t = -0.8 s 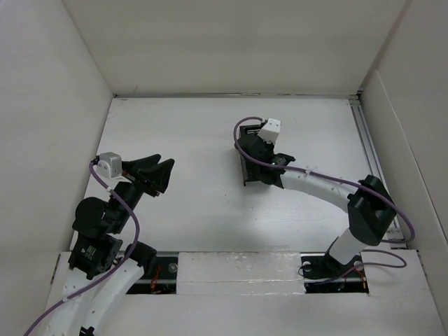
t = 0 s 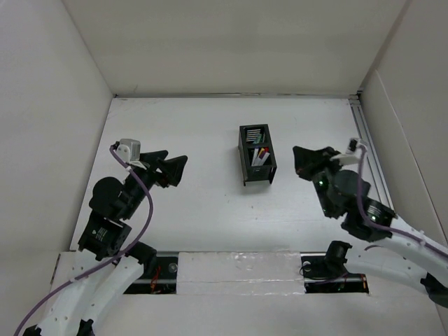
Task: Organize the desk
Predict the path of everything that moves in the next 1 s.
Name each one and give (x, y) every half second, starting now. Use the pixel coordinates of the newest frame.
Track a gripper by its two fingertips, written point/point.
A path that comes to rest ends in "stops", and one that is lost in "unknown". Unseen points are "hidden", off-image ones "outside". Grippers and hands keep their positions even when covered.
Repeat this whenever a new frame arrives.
right gripper: (293, 148)/(295, 146) (333, 155)/(336, 153) (354, 159)/(357, 158)

